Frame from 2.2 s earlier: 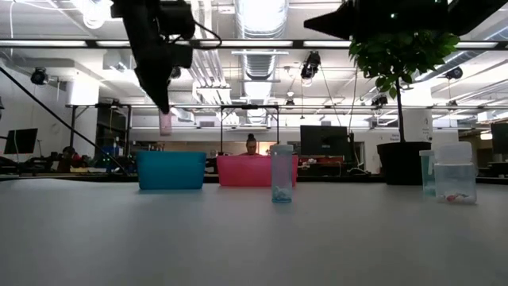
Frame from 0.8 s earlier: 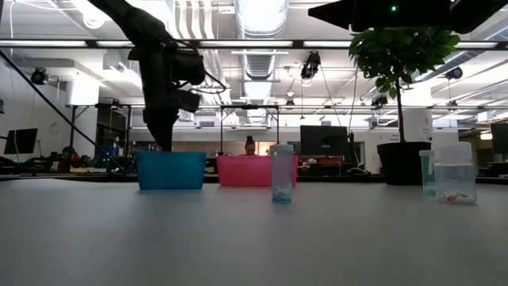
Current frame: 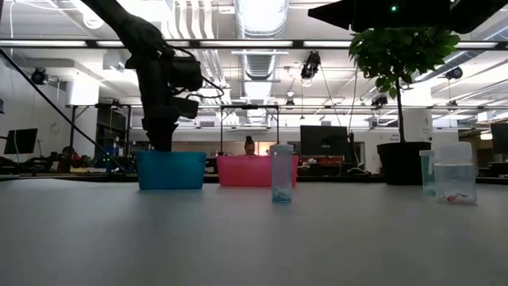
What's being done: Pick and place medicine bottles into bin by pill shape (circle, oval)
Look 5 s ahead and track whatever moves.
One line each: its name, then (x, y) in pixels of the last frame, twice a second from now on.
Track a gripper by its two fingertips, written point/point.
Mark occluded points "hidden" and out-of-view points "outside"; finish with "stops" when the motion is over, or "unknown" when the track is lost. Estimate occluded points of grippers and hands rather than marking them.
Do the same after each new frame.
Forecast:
blue medicine bottle: (282, 173) (282, 173) (282, 173) (282, 173) (282, 173) (282, 173) (282, 173) (282, 173) (282, 173) (282, 170) (255, 122)
robot's left gripper: (166, 161)/(167, 160) (166, 157)/(167, 157) (179, 120)/(180, 118) (227, 49)/(226, 43) (228, 7)/outside outside outside outside outside outside outside
robot's right gripper: (307, 10)/(309, 11) (307, 11)/(309, 12) outside/(308, 2) outside outside (318, 79)/(305, 87) (286, 156)/(278, 152) (280, 155)/(273, 151) (278, 154)/(274, 152) (278, 150)/(275, 148) (260, 104)/(258, 104)

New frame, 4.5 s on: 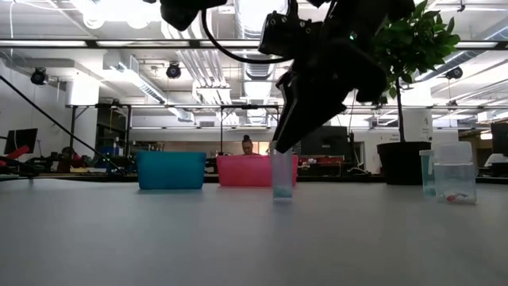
blue medicine bottle: (282, 170) (255, 122) (231, 94) (207, 86) (188, 114) (184, 138) (183, 151) hidden hidden hidden hidden
robot's left gripper: outside outside (181, 4)/(179, 2) (159, 20)/(161, 20) (158, 24)/(160, 24) stops
robot's right gripper: (278, 150)/(275, 148) (260, 104)/(258, 104) (229, 71)/(230, 73) (207, 69)/(209, 69) (183, 102)/(185, 101) (183, 127)/(186, 126) (183, 139)/(186, 138) (185, 151)/(188, 149) (181, 153)/(184, 151) stops

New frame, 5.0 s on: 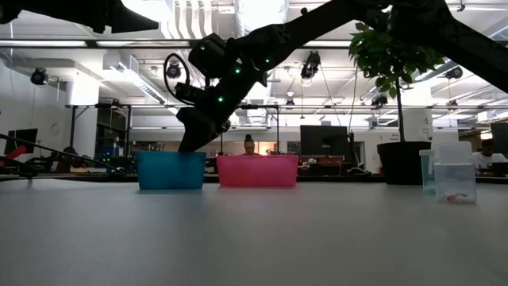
pale green medicine bottle: (430, 173) (430, 173) (430, 173) (430, 173) (430, 173) (430, 173) (430, 173) (430, 173) (412, 162) (352, 159) (283, 160)
robot's right gripper: (180, 155)/(187, 152) (186, 118)/(192, 118) (228, 79)/(233, 86) (314, 73)/(321, 81) (402, 107)/(411, 109) (432, 137)/(449, 137) (418, 155)/(437, 156) (423, 169)/(434, 168) (414, 163)/(423, 163) (345, 156)/(351, 156) (281, 157)/(286, 158)

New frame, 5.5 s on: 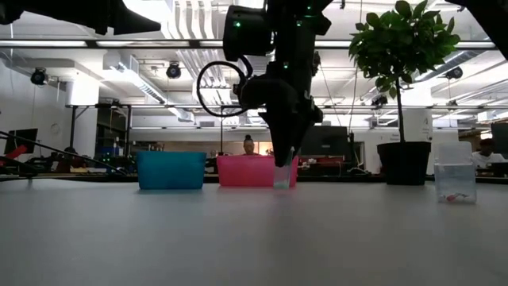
robot's left gripper: (157, 26)/(159, 26) (157, 26)/(159, 26) (157, 26)/(159, 26) (157, 26)/(159, 26) (162, 24)/(165, 24) (178, 45)/(181, 42) (200, 31)/(204, 26) (238, 21)/(243, 15) (276, 67)/(282, 63) (286, 85)/(292, 82) (287, 110)/(294, 112)
robot's right gripper: (281, 167)/(286, 167) (280, 172)/(285, 171) (274, 164)/(282, 164) (273, 108)/(279, 113) (279, 77)/(279, 82) (304, 30)/(302, 33) outside outside outside outside outside

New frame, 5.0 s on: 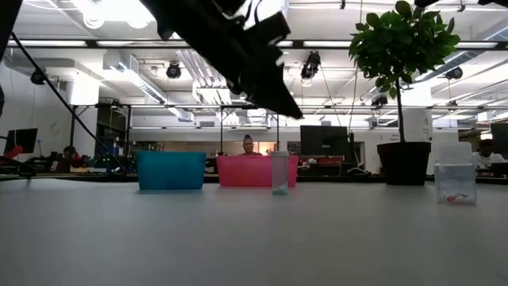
pale green medicine bottle: (279, 173) (279, 173) (279, 173) (279, 173) (279, 173) (280, 158) (263, 127) (239, 102) (222, 92) (210, 96) (188, 105)
robot's left gripper: (287, 110)/(294, 112) (283, 131)/(291, 134) (281, 142)/(288, 147) (278, 151)/(285, 156) (279, 152)/(283, 155) (280, 146)/(283, 147) (274, 106)/(277, 105) (235, 81)/(237, 81) (225, 72)/(227, 72) (212, 82)/(214, 83) (191, 91)/(194, 92)

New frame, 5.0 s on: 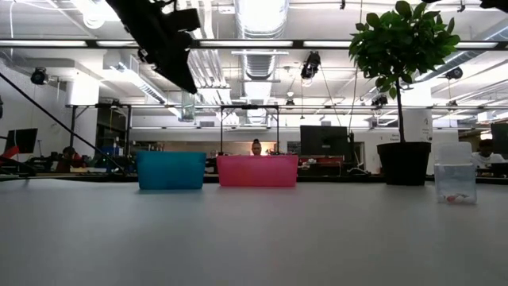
pale green medicine bottle: (188, 105) (182, 117) (178, 122) (175, 128) (173, 131) (173, 131) (173, 130) (173, 130) (173, 130) (180, 122) (177, 127)
robot's left gripper: (191, 91)/(194, 92) (183, 102)/(186, 103) (180, 109)/(184, 109) (176, 116)/(180, 117) (175, 117)/(179, 118) (175, 117)/(179, 118) (175, 116)/(178, 118) (175, 116)/(178, 118) (175, 116)/(178, 118) (182, 109)/(185, 110) (182, 112)/(182, 113)

